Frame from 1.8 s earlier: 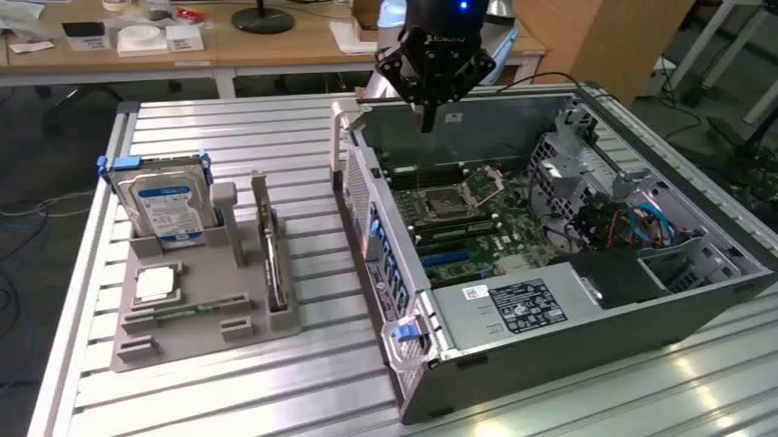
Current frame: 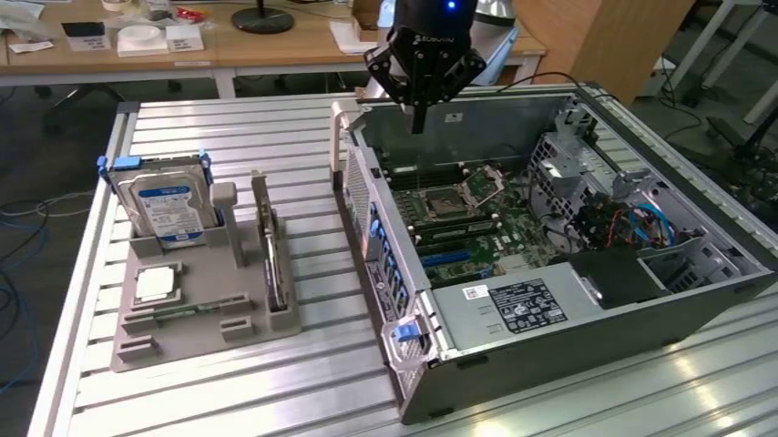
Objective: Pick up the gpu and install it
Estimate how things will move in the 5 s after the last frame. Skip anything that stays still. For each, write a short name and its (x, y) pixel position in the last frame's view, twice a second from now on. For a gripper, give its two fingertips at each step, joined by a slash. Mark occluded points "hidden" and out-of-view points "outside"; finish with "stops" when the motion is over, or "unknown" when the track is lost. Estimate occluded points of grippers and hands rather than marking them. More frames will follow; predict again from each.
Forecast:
gripper: (414, 130)/(414, 130) (410, 131)/(410, 131) (406, 131)/(406, 131) (403, 131)/(403, 131) (399, 131)/(399, 131) (396, 132)/(395, 132) (392, 132)/(392, 132) (389, 132)/(388, 132) (385, 133)/(385, 133) (381, 133)/(381, 133) (378, 133)/(378, 133)

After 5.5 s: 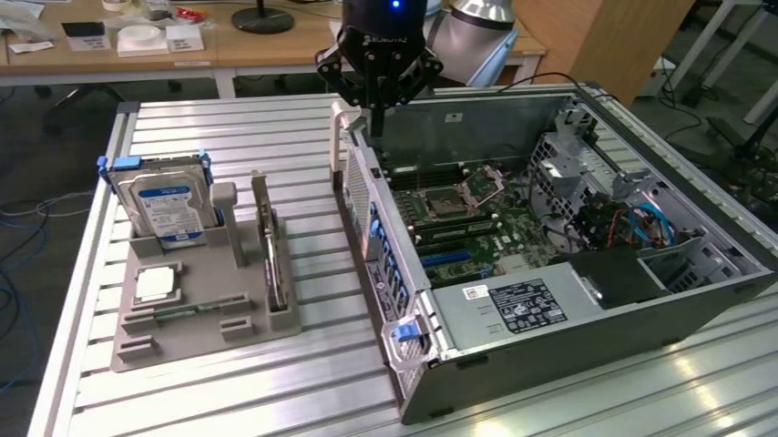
gripper: (374, 134)/(374, 134) (370, 134)/(370, 134) (367, 134)/(367, 134) (364, 135)/(364, 135) (361, 135)/(360, 135) (358, 135)/(358, 135) (354, 135)/(354, 135) (351, 136)/(351, 136) (348, 136)/(348, 136) (344, 136)/(344, 136) (337, 137)/(337, 137)

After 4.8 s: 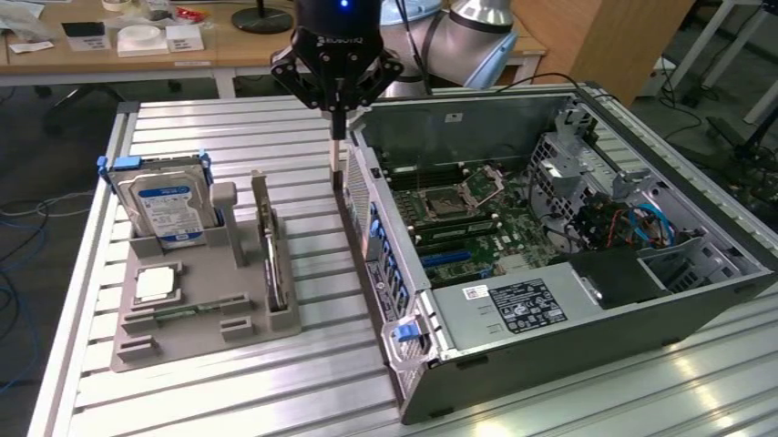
gripper: (338, 137)/(338, 137) (335, 137)/(335, 137) (333, 137)/(333, 137) (330, 137)/(330, 137) (326, 138)/(326, 138) (322, 138)/(322, 138) (319, 138)/(319, 138) (317, 139)/(316, 139) (314, 139)/(314, 139) stops

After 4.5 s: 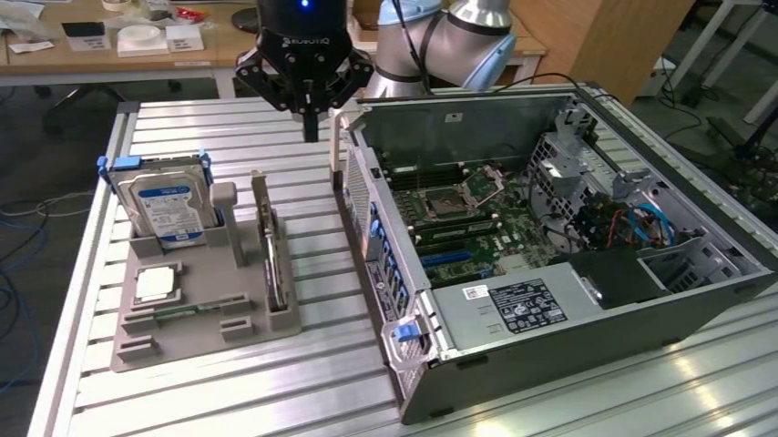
gripper: (311, 139)/(311, 139) (309, 140)/(308, 140) (305, 140)/(305, 140) (303, 140)/(302, 140) (300, 141)/(300, 141) (298, 141)/(297, 141) (293, 141)/(293, 141) (288, 142)/(288, 142) (283, 143)/(283, 143) (279, 143)/(279, 143) (275, 144)/(275, 144)

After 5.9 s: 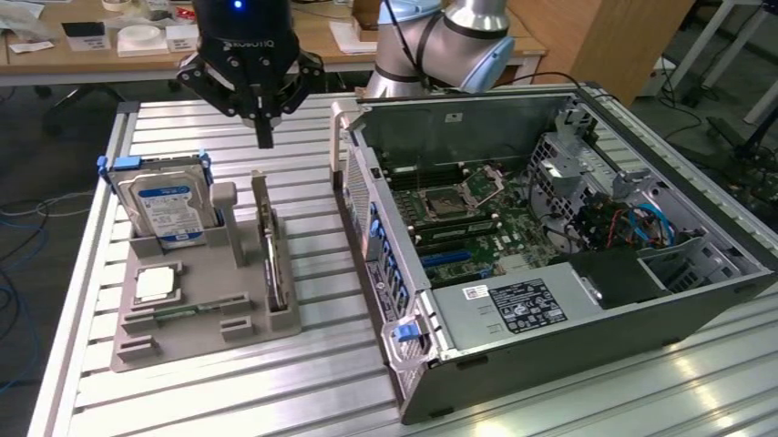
gripper: (267, 145)/(267, 145) (262, 146)/(261, 146) (254, 147)/(254, 147) (247, 148)/(247, 148) (241, 148)/(240, 148) (238, 149)/(238, 149) (237, 149)/(237, 149) (237, 149)/(237, 149) (244, 148)/(230, 149) (253, 147)/(220, 149) (261, 146)/(211, 149)

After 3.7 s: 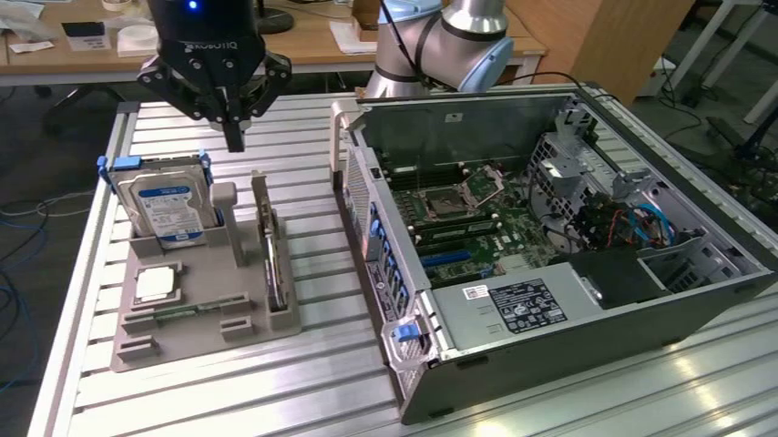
gripper: (238, 149)/(236, 149) (247, 148)/(227, 149) (256, 147)/(217, 149) (260, 148)/(210, 152) (260, 153)/(210, 157) (262, 158)/(213, 162) (264, 163)/(216, 168) (266, 169)/(218, 174) (267, 173)/(219, 178) (267, 176)/(220, 182) (268, 179)/(221, 186)

